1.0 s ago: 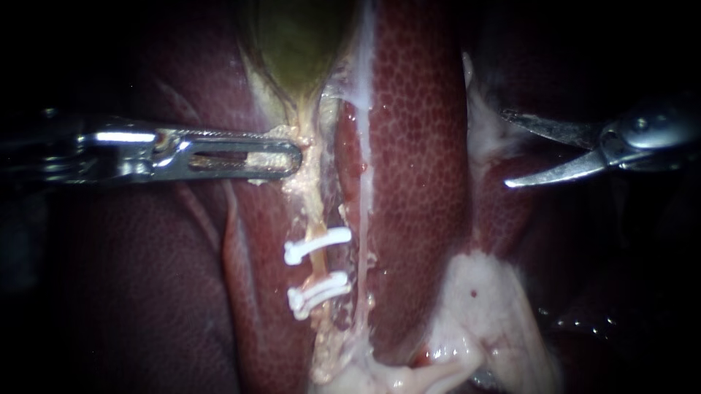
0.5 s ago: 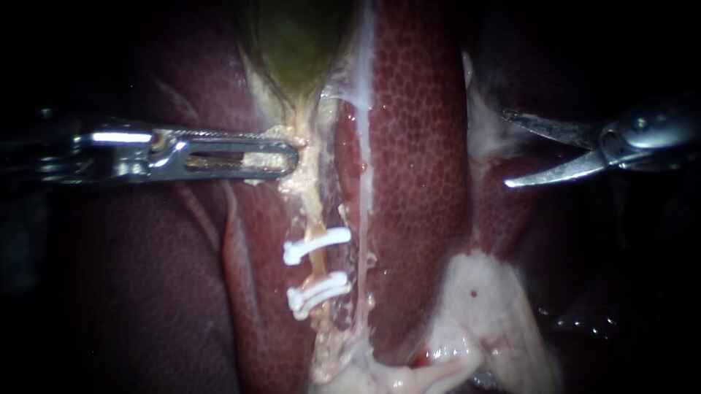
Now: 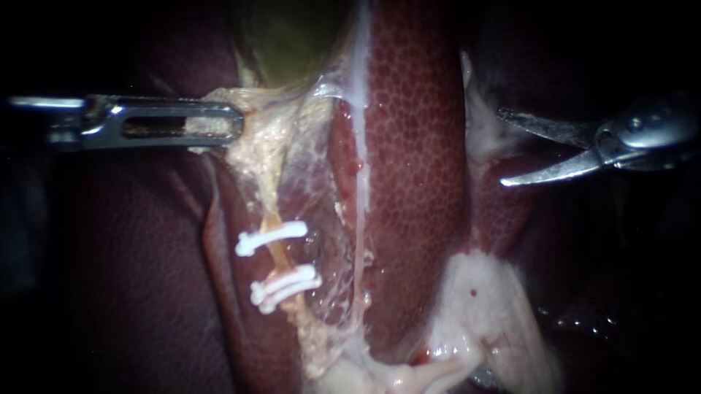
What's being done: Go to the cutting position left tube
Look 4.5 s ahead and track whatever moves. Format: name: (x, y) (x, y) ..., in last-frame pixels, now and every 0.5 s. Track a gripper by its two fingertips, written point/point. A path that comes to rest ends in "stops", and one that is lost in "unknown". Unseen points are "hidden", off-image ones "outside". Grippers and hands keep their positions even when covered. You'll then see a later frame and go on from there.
yellowish tube with white clips: (272, 221) (260, 217) (260, 217) (260, 217) (260, 217) (260, 217) (256, 218) stops
left gripper: (242, 120)/(242, 127) (226, 114)/(226, 120) (226, 114)/(226, 120) (226, 114)/(226, 121) (227, 116)/(227, 122) (227, 116)/(227, 123) (227, 116)/(227, 123) (230, 117)/(230, 123) stops
right gripper: (498, 113)/(502, 182) (487, 116)/(491, 187) (437, 144)/(437, 212) (358, 190)/(354, 251) (303, 229)/(300, 283) (279, 241)/(271, 294) (262, 249)/(249, 301) (234, 251)/(227, 302) (212, 252)/(211, 301) (199, 255)/(200, 302)

